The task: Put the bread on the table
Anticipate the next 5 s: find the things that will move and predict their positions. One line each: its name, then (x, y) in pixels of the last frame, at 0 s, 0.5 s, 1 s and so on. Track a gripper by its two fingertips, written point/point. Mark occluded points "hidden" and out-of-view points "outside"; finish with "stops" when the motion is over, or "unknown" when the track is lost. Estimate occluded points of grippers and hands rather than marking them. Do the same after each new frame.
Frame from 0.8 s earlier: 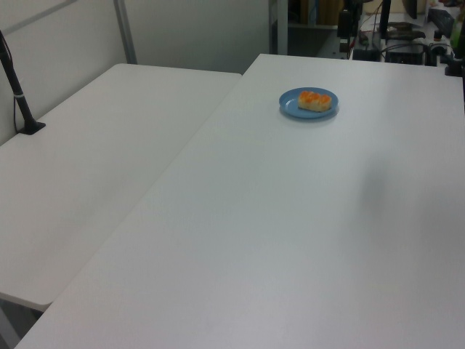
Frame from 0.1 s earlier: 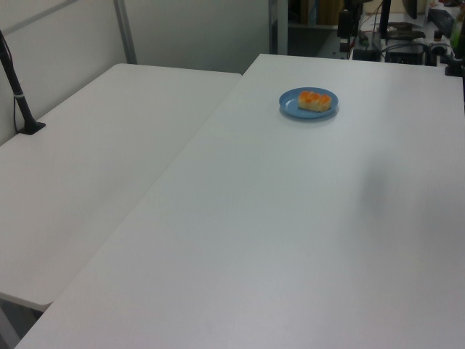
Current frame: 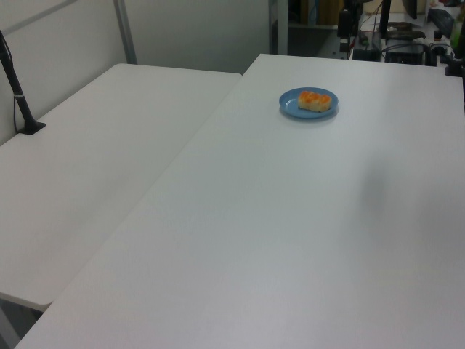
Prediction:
golden bread roll: (315, 101) (315, 101) (315, 101) (315, 101) (315, 101) (315, 101) (315, 101) (314, 97) (313, 88) (309, 87) (298, 110)
gripper: (353, 37)/(344, 52) (351, 35)/(342, 51) (353, 25)/(342, 41) (356, 31)/(339, 42) (342, 56)/(324, 65) (333, 81)/(318, 96) (327, 92)/(313, 106) (322, 97)/(310, 109) (316, 91)/(313, 93) (313, 83)/(310, 86) (299, 114)/(296, 118)

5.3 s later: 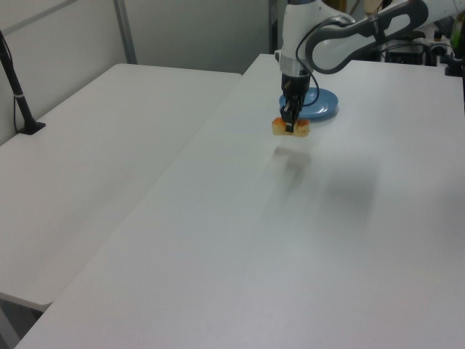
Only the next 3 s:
golden bread roll: (291, 127) (289, 143) (289, 147) stops
gripper: (292, 128)/(290, 131) (290, 141)/(286, 148) (292, 128)/(282, 144) (317, 78)/(302, 92) (359, 29)/(340, 40) (372, 20)/(354, 32) (363, 24)/(351, 37)

